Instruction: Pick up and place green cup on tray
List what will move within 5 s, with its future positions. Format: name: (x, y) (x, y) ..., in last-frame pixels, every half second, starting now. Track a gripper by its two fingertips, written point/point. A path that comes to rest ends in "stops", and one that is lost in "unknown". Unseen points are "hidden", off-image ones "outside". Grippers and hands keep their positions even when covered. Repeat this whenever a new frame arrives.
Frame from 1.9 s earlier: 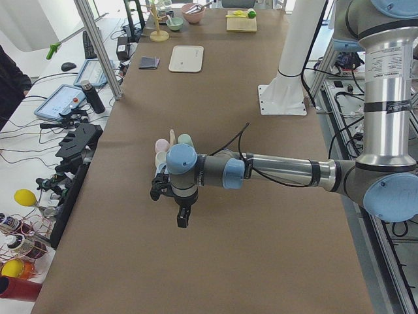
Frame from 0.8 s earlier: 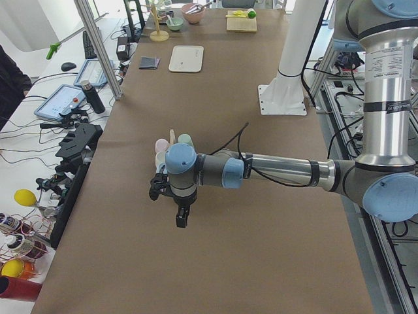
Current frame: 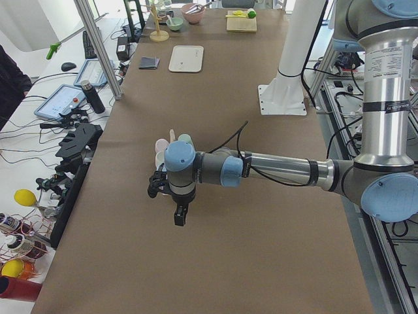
robot's left gripper: (183, 222)/(189, 200) (179, 202)/(187, 181) (186, 157)/(198, 144) (191, 121)/(206, 117) (197, 116)/(213, 118) (198, 116)/(213, 122) (200, 116)/(214, 127) (200, 122)/(212, 136) (197, 128)/(209, 142) (192, 130)/(202, 144) (191, 133)/(201, 147)
robot's right gripper: (212, 1)/outside (213, 8)/(214, 2) (212, 7)/(212, 1) (206, 11)/(205, 7) (196, 25)/(195, 21) (187, 36)/(186, 33) (187, 42)/(186, 39) (186, 46)/(185, 43) (186, 47)/(186, 46) stops

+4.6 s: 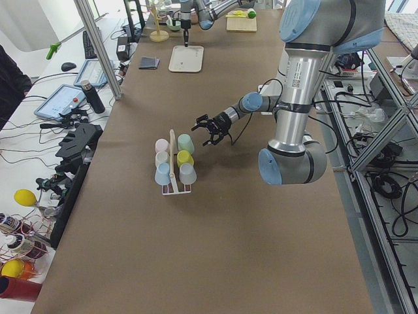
cream rectangular tray: (186, 59) (188, 59) (189, 59) (190, 62) (189, 73) (188, 84) (188, 93) (189, 98) (189, 103) stops
robot's left gripper: (192, 131)/(202, 145) (191, 133)/(200, 146) (189, 134)/(198, 147) (188, 137)/(197, 149) (187, 137)/(196, 150) (183, 138)/(192, 151) (180, 139)/(189, 153) (179, 142)/(188, 155) stops
robot's right gripper: (186, 47)/(186, 46) (186, 48)/(186, 47) (186, 47)/(186, 47) (184, 48)/(184, 48) (182, 54)/(182, 54) (183, 66)/(183, 66) (186, 77)/(186, 77) (188, 82)/(188, 81) (184, 74)/(185, 71) (177, 41)/(177, 36) (190, 15)/(189, 9)

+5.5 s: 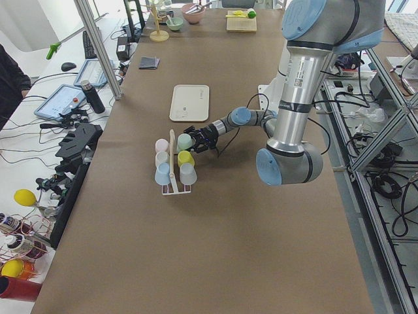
pale green cup: (185, 143) (184, 141) (183, 139) (182, 137) (182, 135) (183, 132) (184, 123) (186, 114) (187, 110) stops
robot's left gripper: (178, 142)/(185, 151) (178, 139)/(184, 149) (177, 136)/(183, 146) (175, 135)/(181, 145) (176, 133)/(182, 144) (177, 129)/(183, 140) (177, 121)/(183, 132) (179, 107)/(183, 120) (183, 111)/(190, 124) (182, 116)/(192, 127) (180, 112)/(190, 122)

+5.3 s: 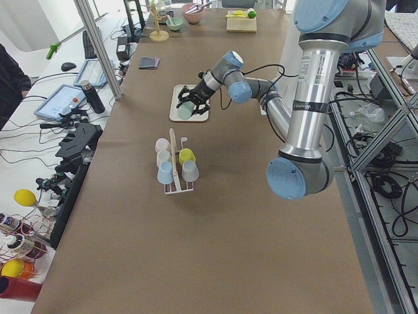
pale green cup: (185, 111) (180, 100) (176, 90) (179, 88) (182, 86) (186, 84) (191, 82) (191, 83) (189, 85) (189, 88) (189, 90)
robot's left gripper: (177, 108)/(189, 116) (171, 97)/(183, 103) (169, 88)/(180, 92) (172, 89)/(182, 89) (175, 84)/(185, 82) (181, 80)/(190, 77) (187, 83)/(196, 80) (187, 86)/(196, 82) (185, 89)/(194, 84) (185, 89)/(193, 83) (184, 93)/(193, 88)

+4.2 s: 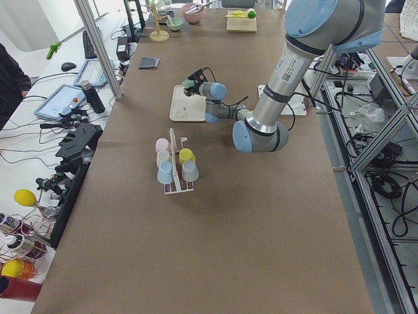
pale green cup: (189, 86) (189, 88) (189, 91) (189, 93) (190, 94) stops
robot's left gripper: (185, 89)/(193, 84) (185, 90)/(193, 84) (184, 94)/(193, 89) (184, 95)/(193, 91) (185, 97)/(194, 92) (185, 97)/(194, 92) (185, 97)/(196, 91) (185, 91)/(197, 84) (182, 78)/(193, 71) (178, 70)/(190, 63) (167, 65)/(181, 58)

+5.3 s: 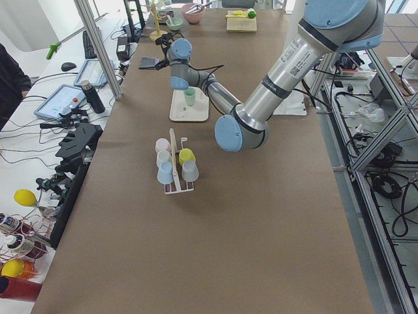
robot's left gripper: (161, 67)/(175, 60) (156, 75)/(170, 65) (166, 78)/(180, 66) (164, 109)/(176, 93) (172, 158)/(179, 138) (173, 187)/(181, 167) (176, 204)/(184, 184) (181, 223)/(188, 200) (185, 236)/(191, 213) (187, 241)/(192, 217) (186, 239)/(191, 216)

